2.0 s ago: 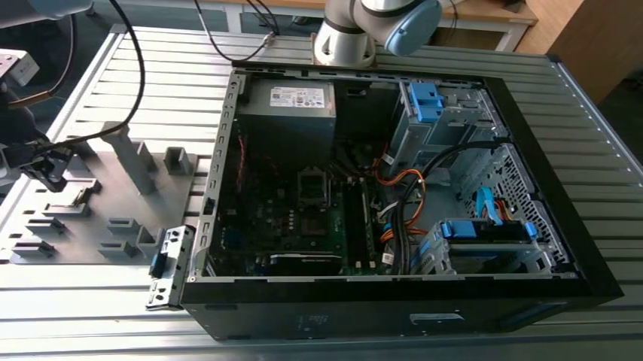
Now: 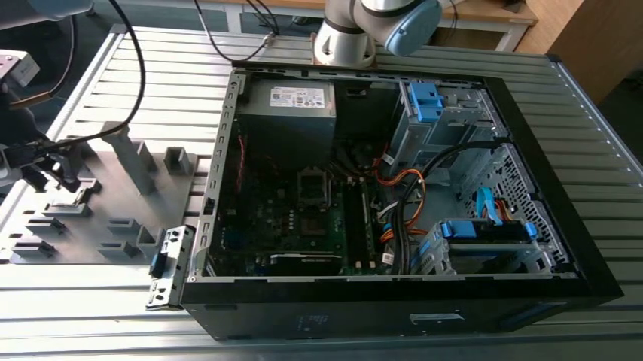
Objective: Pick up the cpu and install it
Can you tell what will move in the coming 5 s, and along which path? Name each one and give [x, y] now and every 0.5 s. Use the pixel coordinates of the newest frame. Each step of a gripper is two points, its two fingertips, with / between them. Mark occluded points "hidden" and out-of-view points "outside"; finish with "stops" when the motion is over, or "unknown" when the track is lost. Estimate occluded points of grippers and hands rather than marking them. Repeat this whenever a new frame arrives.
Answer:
gripper: [82, 195]/[52, 193] [84, 197]/[55, 196] [86, 199]/[57, 198] [86, 200]/[57, 198] [86, 200]/[57, 198] [88, 200]/[55, 198] [90, 201]/[57, 200] stops

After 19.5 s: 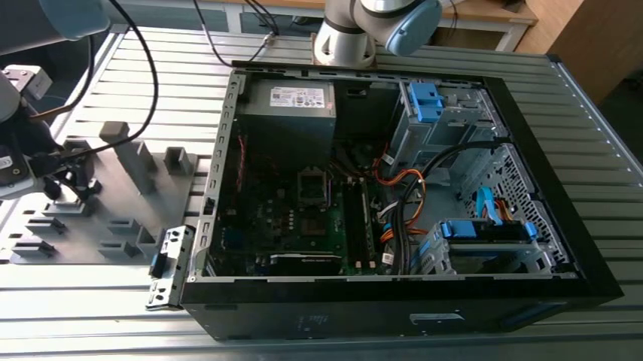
silver square CPU: [66, 195] [63, 191] [60, 187] [56, 183] [48, 175] [41, 167] [33, 159] [25, 151] [18, 142] [11, 134] [4, 125]
gripper: [92, 202]/[67, 202] [89, 199]/[64, 199] [86, 195]/[60, 195] [81, 191]/[55, 191] [75, 185]/[48, 185] [68, 177]/[41, 177] [60, 168]/[31, 168] [52, 159]/[22, 159] [44, 151]/[13, 150] [37, 143]/[5, 143] [31, 137]/outside

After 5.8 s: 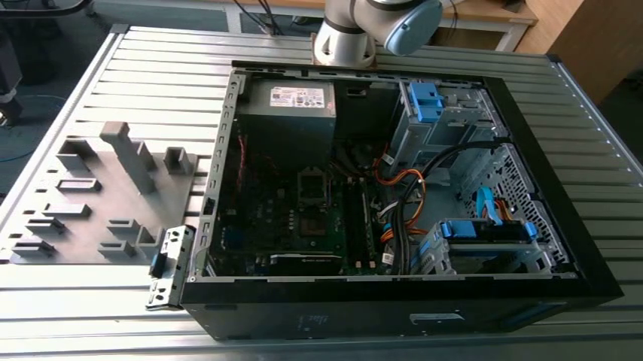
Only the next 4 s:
silver square CPU: [1, 117] [0, 116] [0, 115] [0, 115] [2, 114] [9, 113] [18, 112] [28, 111] [39, 111]
gripper: [21, 125]/outside [19, 122]/outside [18, 122]/outside [18, 122]/outside [21, 122]/outside [31, 122]/outside [43, 122]/[9, 121] [56, 122]/[22, 121] [71, 122]/[38, 122]

